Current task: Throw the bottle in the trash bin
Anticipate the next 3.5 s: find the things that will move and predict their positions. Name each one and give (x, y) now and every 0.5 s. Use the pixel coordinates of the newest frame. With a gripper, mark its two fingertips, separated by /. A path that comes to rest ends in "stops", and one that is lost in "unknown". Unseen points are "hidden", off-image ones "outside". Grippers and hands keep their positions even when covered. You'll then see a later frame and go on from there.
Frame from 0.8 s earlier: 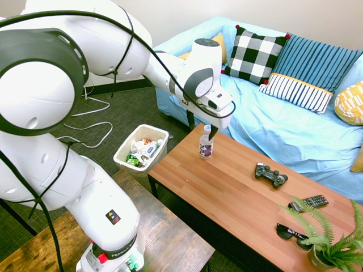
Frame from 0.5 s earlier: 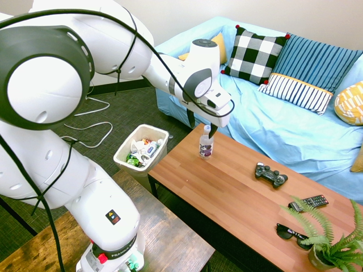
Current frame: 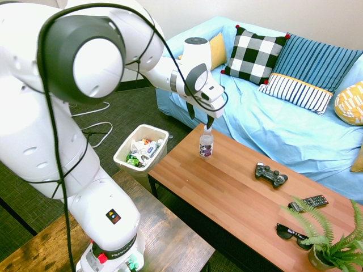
clear plastic bottle with purple label: (206, 143) (206, 143) (206, 143) (206, 143) (203, 138) (181, 123) (149, 115) (143, 117)
gripper: (210, 128)/(196, 119) (214, 135)/(202, 126) (215, 138)/(203, 129) (212, 136)/(203, 129) (211, 135)/(206, 131) (184, 109)/(179, 106) (146, 103)/(141, 102) (144, 107)/(139, 105)

